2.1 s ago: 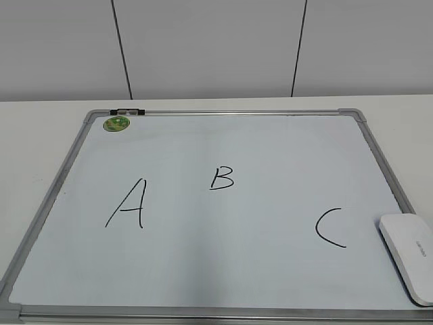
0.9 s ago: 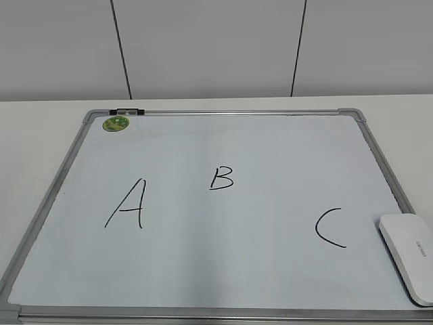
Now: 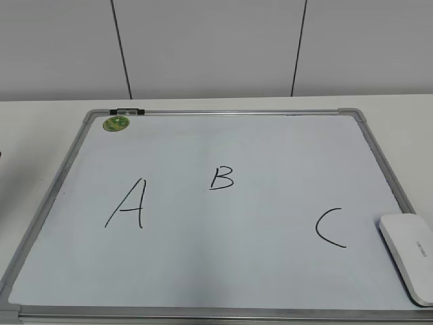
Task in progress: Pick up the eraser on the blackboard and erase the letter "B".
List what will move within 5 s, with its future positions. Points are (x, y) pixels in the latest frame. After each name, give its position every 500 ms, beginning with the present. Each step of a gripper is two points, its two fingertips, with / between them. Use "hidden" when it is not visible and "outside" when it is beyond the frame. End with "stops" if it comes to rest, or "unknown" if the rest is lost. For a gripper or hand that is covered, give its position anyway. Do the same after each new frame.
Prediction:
left gripper: outside (3, 148)/(36, 147) (18, 165)/(44, 164) (32, 181)/(51, 181) (40, 189)/(56, 190) (44, 189)/(56, 190) (48, 190)/(55, 190) stops

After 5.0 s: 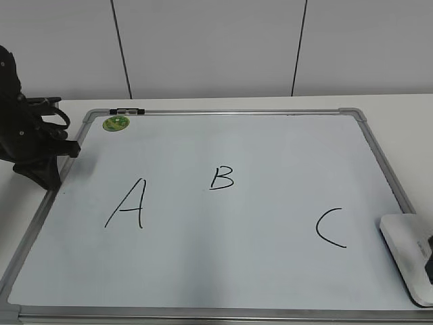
white eraser: (415, 259) (415, 259) (415, 259) (415, 259) (409, 251) (401, 238) (361, 218) (316, 198) (272, 177) (256, 178) (238, 187)
right gripper: (432, 284)/(432, 282) (408, 262)/(432, 260) (398, 260)/(432, 258) (390, 264)/(432, 262) (385, 256)/(432, 254) (376, 241)/(432, 239) (338, 223)/(389, 217) (295, 204)/(340, 195) (252, 185)/(292, 172) (237, 185)/(275, 171) (219, 195)/(256, 178)

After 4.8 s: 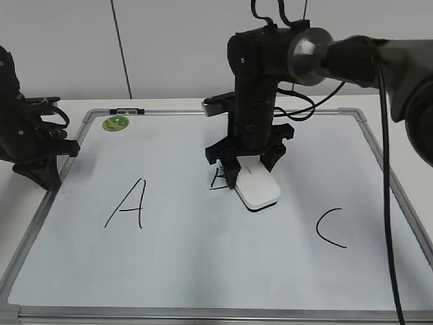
white eraser: (250, 180) (229, 192) (236, 188) (231, 190) (225, 193) (230, 187) (272, 148) (332, 135) (390, 154) (399, 165) (395, 166)
right gripper: (231, 188)/(269, 173) (209, 200)/(246, 183) (215, 195)/(252, 180) (209, 197)/(247, 182) (204, 200)/(242, 184) (209, 194)/(247, 178) (250, 155)/(290, 142) (309, 141)/(353, 131) (363, 158)/(413, 152) (374, 169)/(425, 166) (370, 169)/(420, 166)

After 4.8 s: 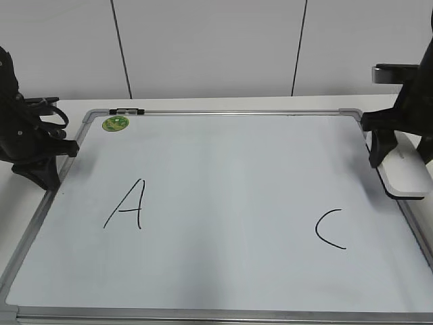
white eraser: (398, 164) (389, 168) (382, 172) (381, 174) (380, 177) stops
left gripper: (47, 190)/(55, 190) (47, 190)/(55, 190) (46, 190)/(55, 190) (41, 189)/(54, 188) (36, 188)/(54, 187) (23, 181)/(50, 180) (6, 162)/(34, 161) (0, 147)/(18, 146) outside outside outside
right gripper: (373, 168)/(424, 165) (366, 172)/(413, 168) (360, 173)/(405, 170) (359, 168)/(403, 166) (358, 163)/(402, 162) (358, 156)/(401, 156) (361, 154)/(405, 153) (376, 168)/(421, 164) (422, 188)/(432, 186) outside outside

